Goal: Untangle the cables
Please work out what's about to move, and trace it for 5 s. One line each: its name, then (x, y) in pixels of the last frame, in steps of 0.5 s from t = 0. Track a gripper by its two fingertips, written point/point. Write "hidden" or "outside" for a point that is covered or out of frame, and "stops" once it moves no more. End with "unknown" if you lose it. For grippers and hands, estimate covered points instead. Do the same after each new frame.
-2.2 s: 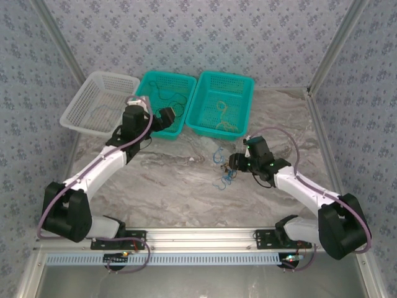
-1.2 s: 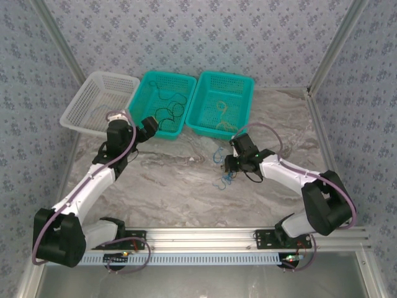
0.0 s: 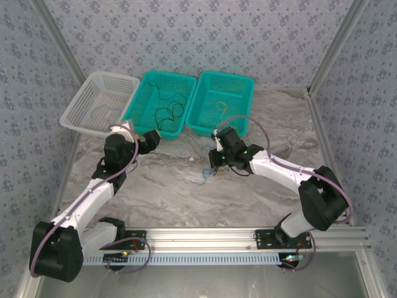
blue cable: (205, 174) (198, 173) (192, 171) (193, 165) (194, 162) (195, 160) stops
blue cable: (210, 160) (204, 159) (199, 158) stops
yellow cable: (218, 168) (213, 169) (208, 168) (205, 169) stops
black cable: (220, 169) (214, 170) (209, 171) (207, 171) stops
robot's left gripper: (139, 137)/(156, 131) (161, 141)/(178, 146) (174, 150)/(187, 160) (183, 161)/(194, 169) (195, 159)/(196, 160) (194, 154)/(194, 154) (190, 148)/(190, 149) (193, 150)/(193, 150) stops
robot's right gripper: (211, 157)/(212, 157) (200, 157)/(200, 156) (194, 154)/(195, 154) (196, 147)/(196, 147) (196, 147)/(197, 147) (205, 147)/(215, 147) (205, 152)/(215, 150) (210, 150)/(218, 150) (197, 150)/(201, 150) (197, 150)/(198, 150) (205, 149)/(206, 149)

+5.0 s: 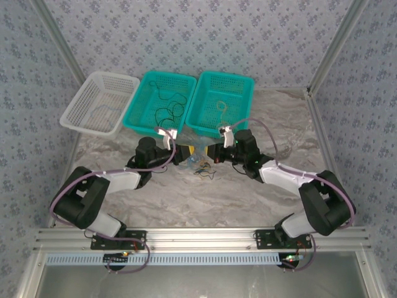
blue cable: (195, 157) (189, 155) (183, 153) (181, 152) (182, 151) (181, 150) (180, 146) (175, 137) (163, 123) (131, 105) (110, 109)
blue cable: (198, 157) (193, 158) (189, 160) (187, 160) (186, 160) (186, 160) (184, 159) stops
robot's left gripper: (193, 148)/(194, 148) (180, 145)/(180, 145) (175, 145)/(175, 145) (181, 135)/(181, 135) (180, 134)/(180, 134) (180, 134)/(180, 134) (178, 131)/(178, 131) (169, 118)/(169, 118) (161, 107)/(161, 107) (127, 97)/(127, 97) (100, 96)/(100, 96)
robot's right gripper: (205, 149)/(206, 149) (240, 149)/(240, 149) (260, 149)/(262, 150) (215, 152)/(231, 149) (191, 155)/(202, 154) (177, 147)/(185, 147) (178, 143)/(181, 143) (182, 151)/(184, 151) (184, 154)/(187, 154) (183, 153)/(195, 153) (184, 144)/(204, 143)

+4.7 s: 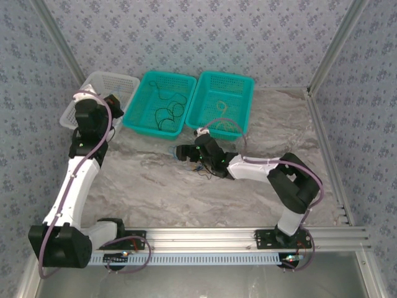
blue cable: (118, 101) (104, 114) (109, 116) (111, 118) stops
robot's left gripper: (113, 97)/(113, 97) (93, 96)/(93, 96) (85, 105)/(98, 91) (88, 110)/(103, 94) (105, 109)/(123, 96) (129, 128)/(148, 120) (142, 150)/(161, 143) (159, 168)/(177, 160) (165, 167)/(182, 160) (171, 167)/(184, 162) (177, 165)/(182, 164)
robot's right gripper: (180, 148)/(199, 147) (189, 143)/(210, 142) (197, 145)/(218, 144) (198, 145)/(220, 145) (201, 145)/(222, 145) (203, 144)/(225, 145) (203, 148)/(224, 149) (204, 157)/(225, 158) (205, 157)/(225, 159) (207, 159)/(228, 161) (207, 159)/(228, 161)

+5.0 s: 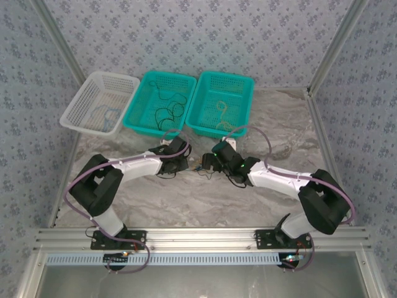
blue cable: (182, 158) (183, 158) (185, 157) (186, 156) (186, 154) (186, 151) (185, 148) (181, 142) (176, 135) (177, 133) (182, 139)
black cable: (204, 171) (204, 171) (203, 171) (202, 170) (201, 169) (199, 169) (198, 168) (196, 168) (195, 167) stops
robot's left gripper: (177, 165)/(182, 164) (179, 159)/(179, 159) (183, 154)/(183, 154) (184, 150)/(184, 150) (185, 149)/(185, 149) (184, 144)/(184, 144) (182, 134)/(182, 134) (176, 124)/(176, 124) (163, 107)/(163, 107) (156, 101)/(156, 101) (169, 112)/(169, 112)
robot's right gripper: (207, 159)/(228, 161) (201, 157)/(221, 157) (192, 156)/(204, 152) (188, 159)/(197, 154) (184, 155)/(190, 150) (186, 154)/(188, 153) (189, 159)/(191, 158) (188, 159)/(190, 158) (189, 160)/(193, 159) (194, 153)/(204, 150) (211, 128)/(225, 130)

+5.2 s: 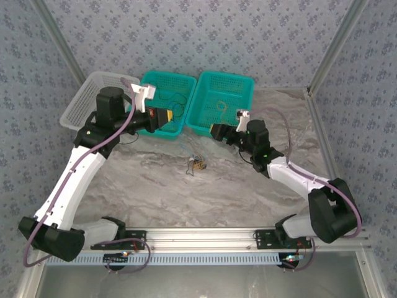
blue cable: (182, 142) (187, 141) (182, 137) (146, 119) (120, 110) (117, 99) (101, 93) (98, 100) (96, 112) (95, 115) (95, 115)
robot's left gripper: (171, 114)/(171, 114) (174, 116)/(174, 116) (174, 116)/(174, 116) (133, 107)/(133, 107) (112, 96)/(112, 96) (107, 81)/(107, 81) (87, 71)/(87, 71) (75, 77)/(75, 77) (74, 87)/(84, 77) (77, 91)/(94, 76) (106, 95)/(123, 83)
robot's right gripper: (212, 126)/(224, 127) (190, 123)/(198, 124) (188, 122)/(190, 122) (206, 123)/(206, 123) (207, 129)/(214, 130) (207, 129)/(222, 132) (213, 129)/(230, 132) (218, 131)/(235, 135) (218, 133)/(237, 137) (220, 134)/(239, 139) (219, 136)/(237, 142)

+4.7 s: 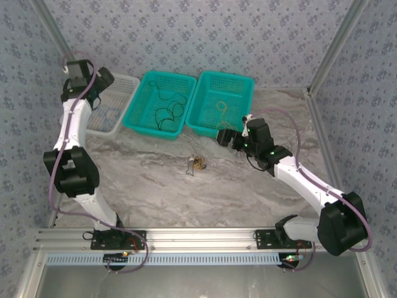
yellow cable: (199, 163) (199, 163) (199, 163) (199, 163) (199, 164) (199, 164) (199, 161) (198, 155) (198, 149) stops
black cable: (193, 166) (193, 166) (193, 166) (193, 166) (193, 166) (193, 167) (193, 163) (194, 156) (195, 150) (197, 149) (198, 148)
robot's left gripper: (89, 90)/(106, 76) (112, 103)/(129, 91) (132, 123)/(148, 113) (137, 135)/(152, 124) (135, 137)/(151, 127) (134, 139)/(150, 128) (149, 141)/(165, 135) (171, 145)/(187, 150) (188, 147)/(200, 158) (194, 136)/(201, 142) (194, 144)/(194, 145)
robot's right gripper: (221, 135)/(239, 139) (214, 141)/(232, 147) (201, 149)/(215, 151) (191, 150)/(198, 149) (192, 156)/(196, 155) (194, 155)/(194, 155) (192, 148)/(193, 148) (198, 142)/(198, 142) (197, 136)/(197, 136) (197, 137)/(197, 137) (207, 139)/(207, 139)

